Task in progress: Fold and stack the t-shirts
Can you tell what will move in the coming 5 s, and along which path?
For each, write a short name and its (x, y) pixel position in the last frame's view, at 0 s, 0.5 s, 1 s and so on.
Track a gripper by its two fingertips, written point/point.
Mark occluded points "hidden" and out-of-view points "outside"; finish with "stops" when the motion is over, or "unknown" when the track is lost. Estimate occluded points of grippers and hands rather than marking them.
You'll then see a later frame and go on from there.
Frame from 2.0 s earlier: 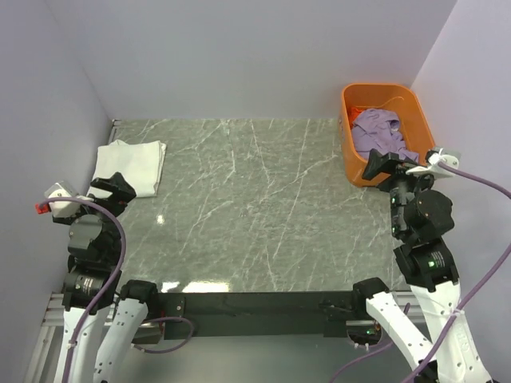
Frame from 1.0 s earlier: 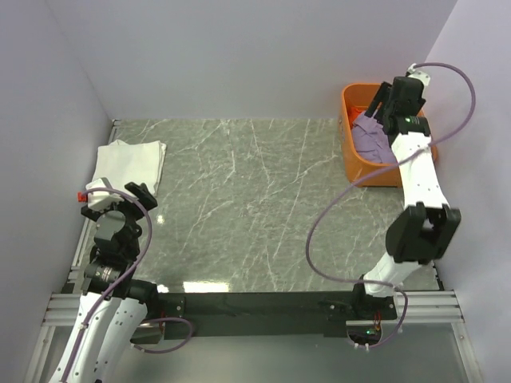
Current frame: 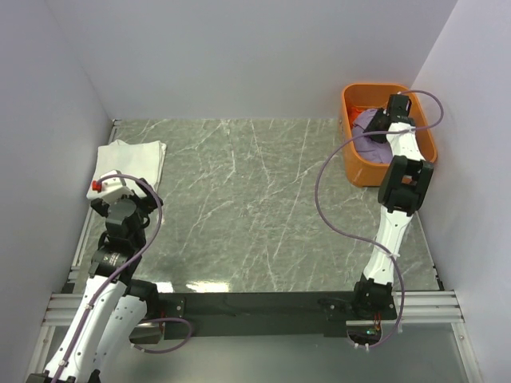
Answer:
purple t-shirt: (381, 137) (380, 136) (353, 116) (293, 143) (242, 211) (242, 211) (242, 209) (250, 193) (284, 155) (255, 207) (255, 207)
robot's left gripper: (121, 199)/(149, 186) (122, 199)/(150, 186) (121, 198)/(149, 186) (120, 197)/(148, 185) (142, 199)/(167, 187) (162, 210)/(186, 200) (152, 204)/(177, 194) (148, 202)/(174, 192) (144, 202)/(170, 190) (149, 202)/(174, 191) (194, 203)/(218, 202)
robot's right gripper: (363, 134)/(369, 138) (365, 122)/(365, 122) (346, 56)/(346, 56) (268, 71)/(268, 71) (269, 216)/(279, 215) (270, 224)/(284, 224) (270, 229)/(280, 229) (291, 154)/(291, 154) (278, 96)/(278, 96) (227, 222)/(238, 214) (294, 193)/(307, 195)

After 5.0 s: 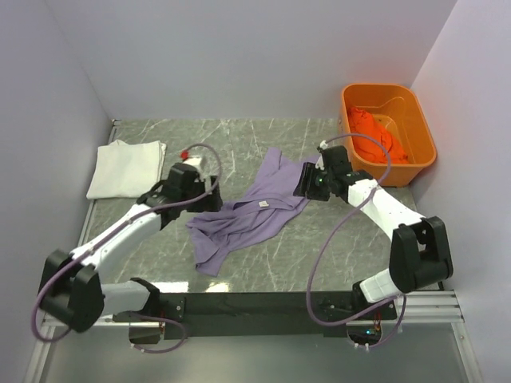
purple t-shirt: (255, 207) (255, 207) (255, 207) (255, 207) (256, 203) (258, 199) (258, 199) (258, 198) (260, 188) (263, 171) (259, 176)
robot's left gripper: (197, 203)/(221, 203) (198, 199)/(223, 204) (189, 194)/(215, 198) (188, 194)/(214, 198) (187, 194)/(213, 197) (187, 219)/(213, 217) (194, 235)/(215, 232) (206, 232)/(207, 232) (194, 209)/(194, 209) (186, 198)/(186, 198) (187, 201)/(187, 201)
robot's right gripper: (294, 193)/(306, 196) (289, 196)/(299, 203) (290, 200)/(299, 206) (294, 198)/(294, 198) (256, 122)/(266, 126) (265, 159)/(278, 160) (291, 198)/(306, 201) (287, 210)/(301, 214) (294, 212)/(294, 212) (294, 126)/(304, 127) (303, 188)/(315, 191)

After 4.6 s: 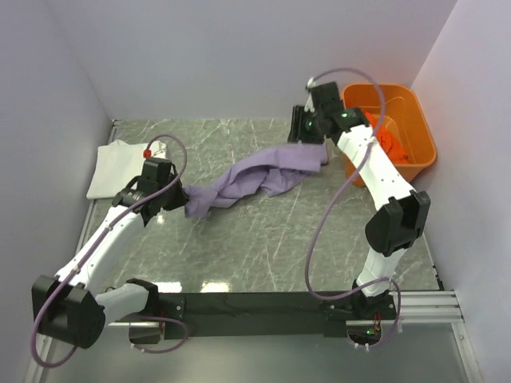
purple t-shirt: (259, 176) (259, 176) (259, 176) (259, 176) (259, 176) (262, 180) (266, 191) (267, 201) (265, 202) (265, 202) (264, 198)
robot's left gripper: (188, 199)/(188, 199) (184, 203)/(184, 203) (181, 202)/(181, 202) (179, 201)/(179, 201) (178, 202)/(178, 202) (178, 204)/(178, 204) (180, 214)/(180, 214) (159, 225)/(179, 212) (183, 210)/(204, 201) (210, 197)/(223, 190) (220, 186)/(233, 178)
robot's right gripper: (289, 141)/(301, 142) (305, 183)/(316, 187) (303, 171)/(311, 178) (303, 174)/(310, 180) (306, 176)/(306, 176) (319, 175)/(319, 175) (343, 226)/(343, 226) (339, 222)/(345, 224) (320, 216)/(327, 218) (290, 205)/(298, 206) (291, 189)/(299, 191)

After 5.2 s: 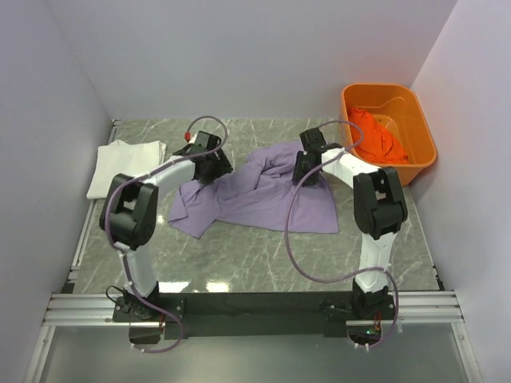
robot's left gripper: (213, 181)/(230, 172) (175, 210)/(193, 204) (173, 217)/(187, 214) (168, 217)/(180, 214) (174, 216)/(184, 214) (176, 215)/(185, 213) (180, 216)/(183, 215) (176, 206)/(176, 206) (170, 203)/(170, 203) (168, 201)/(168, 201) (158, 192)/(158, 192)
robot's right gripper: (294, 183)/(301, 185) (297, 195)/(306, 197) (305, 208)/(313, 210) (309, 210)/(317, 212) (310, 211)/(318, 212) (311, 212)/(319, 214) (312, 212)/(320, 214) (318, 212)/(326, 215) (326, 221)/(339, 226) (327, 228)/(339, 232) (328, 215)/(328, 215)

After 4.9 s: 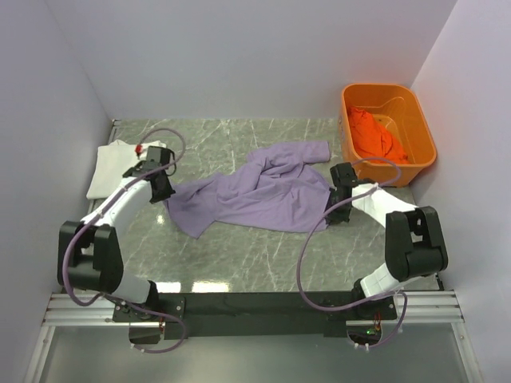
purple t-shirt: (261, 193) (245, 142) (241, 157) (240, 190) (243, 205) (246, 205) (237, 196) (212, 181) (225, 201) (241, 223) (248, 219)
robot's left gripper: (162, 197)/(162, 197) (118, 107)/(118, 107) (27, 90)/(27, 90) (37, 69)/(37, 69) (155, 109)/(155, 109) (170, 120)/(170, 120) (129, 77)/(129, 77) (5, 96)/(5, 96) (32, 31)/(32, 31) (184, 123)/(184, 123) (183, 132)/(183, 132)
robot's right gripper: (328, 222)/(328, 222) (342, 109)/(342, 109) (406, 98)/(406, 98) (390, 104)/(390, 104) (331, 140)/(331, 140) (323, 150)/(323, 150) (351, 108)/(351, 108) (422, 123)/(422, 123) (412, 119)/(412, 119) (333, 155)/(333, 155) (329, 151)/(329, 151)

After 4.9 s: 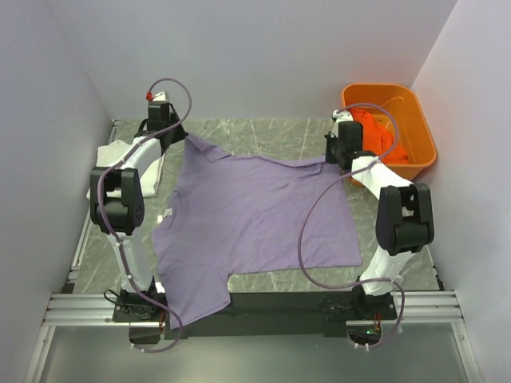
robot's left gripper: (185, 133)/(185, 133) (172, 126)/(172, 126) (170, 134)/(170, 134) (179, 114)/(179, 114) (207, 108)/(207, 108) (178, 119)/(178, 119) (208, 117)/(208, 117) (241, 173)/(242, 173) (235, 181)/(255, 177) (204, 166)/(226, 170) (208, 173)/(223, 181)

